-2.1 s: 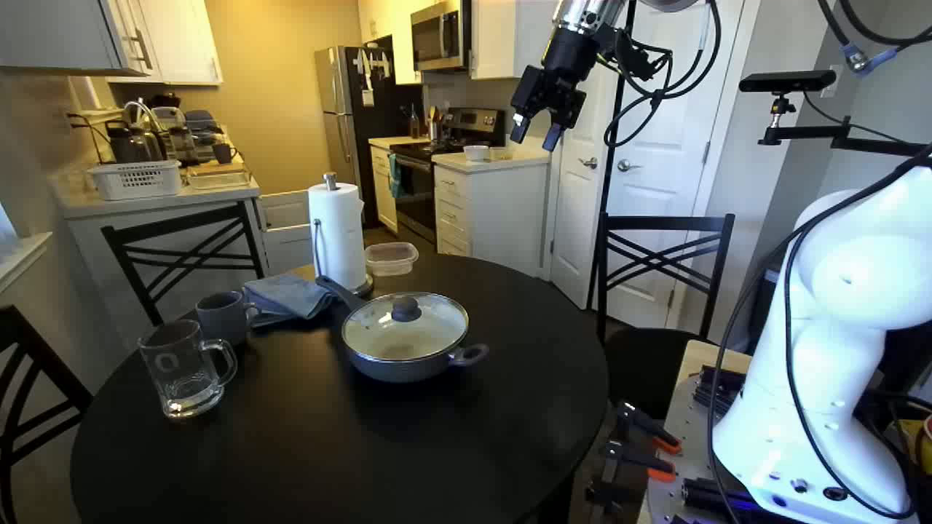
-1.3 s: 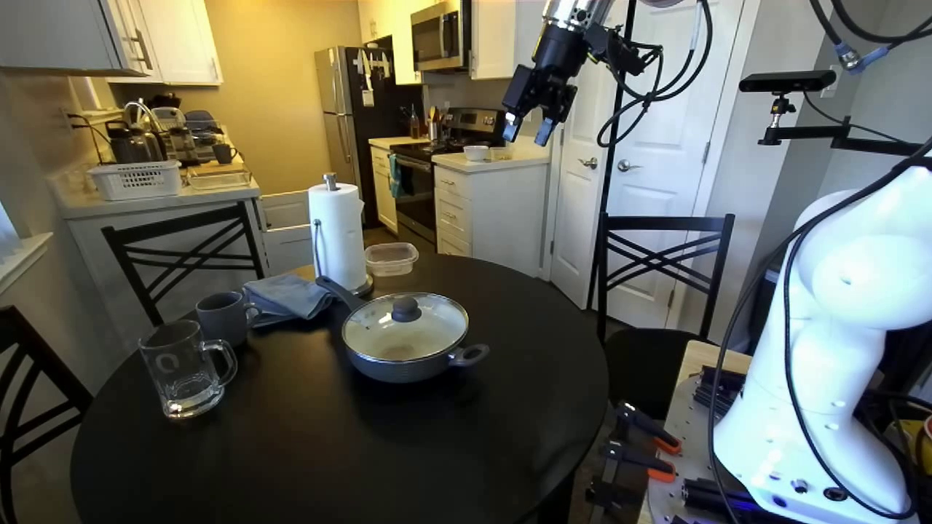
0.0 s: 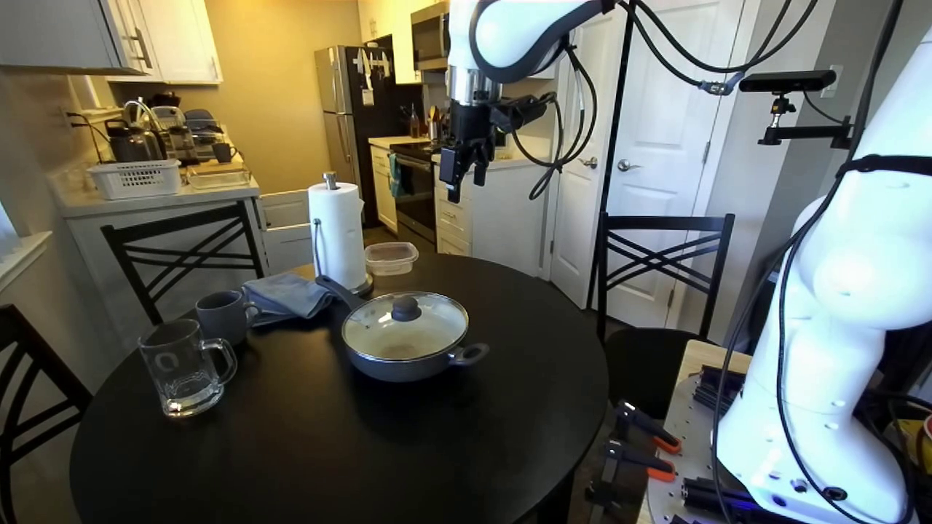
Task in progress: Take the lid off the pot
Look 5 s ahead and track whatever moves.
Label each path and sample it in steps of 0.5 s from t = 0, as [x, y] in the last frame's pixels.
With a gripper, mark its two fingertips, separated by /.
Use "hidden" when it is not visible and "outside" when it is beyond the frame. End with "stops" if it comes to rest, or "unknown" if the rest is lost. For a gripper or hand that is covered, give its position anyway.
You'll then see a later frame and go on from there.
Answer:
gripper: [478, 185]/[455, 201] [456, 204]/[432, 220] [436, 255]/[414, 274] [421, 274]/[401, 294] [411, 288]/[389, 305] [408, 293]/[387, 311] [411, 294]/[390, 313] [416, 291]/[395, 310] [419, 290]/[397, 308] [418, 295]/[395, 312] [416, 298]/[394, 315]

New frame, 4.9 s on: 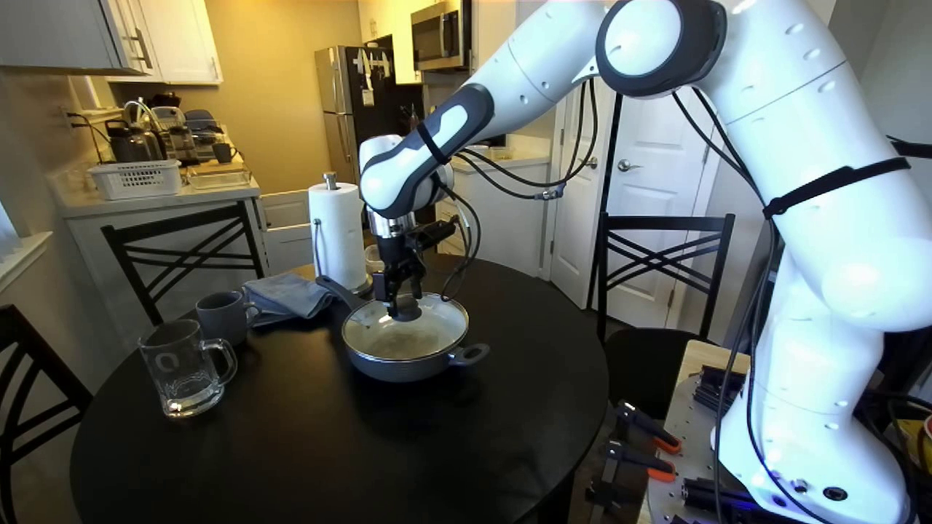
glass pot lid with grey knob: [405, 325] [405, 325] [405, 325] [405, 325] [405, 325] [405, 325] [403, 316] [407, 296] [432, 281] [464, 278] [495, 281]
gripper: [417, 298]/[395, 315] [413, 302]/[395, 315] [411, 304]/[397, 314] [417, 297]/[396, 313] [419, 298]/[400, 313] [414, 304]/[401, 314] [413, 301]/[400, 311] [411, 273]/[397, 282] [437, 264]/[422, 271] [477, 253]/[460, 257] [507, 265]/[490, 269]

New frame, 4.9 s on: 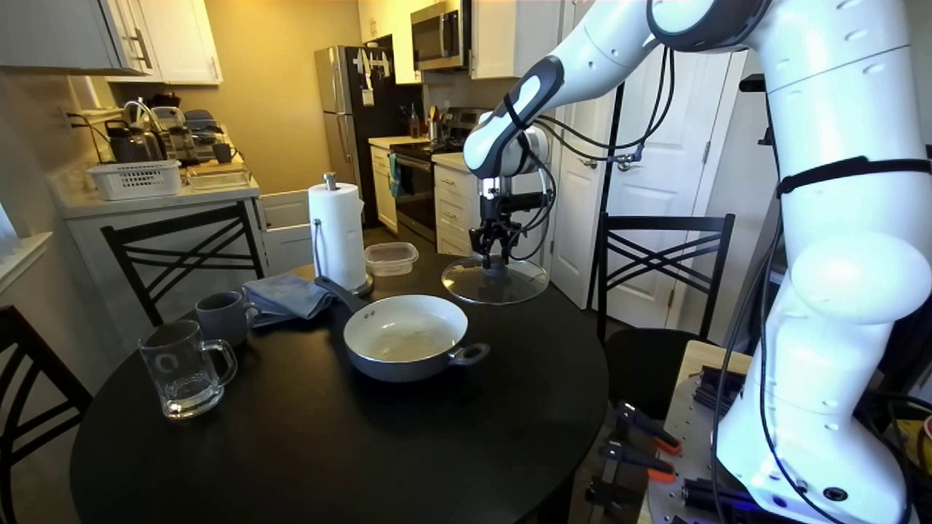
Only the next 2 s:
glass pot lid with grey knob: [495, 279] [496, 288] [498, 296] stops
gripper: [504, 263]/[487, 267] [521, 272]/[504, 277] [508, 287]/[491, 293] [509, 284]/[489, 290] [509, 277]/[480, 283]

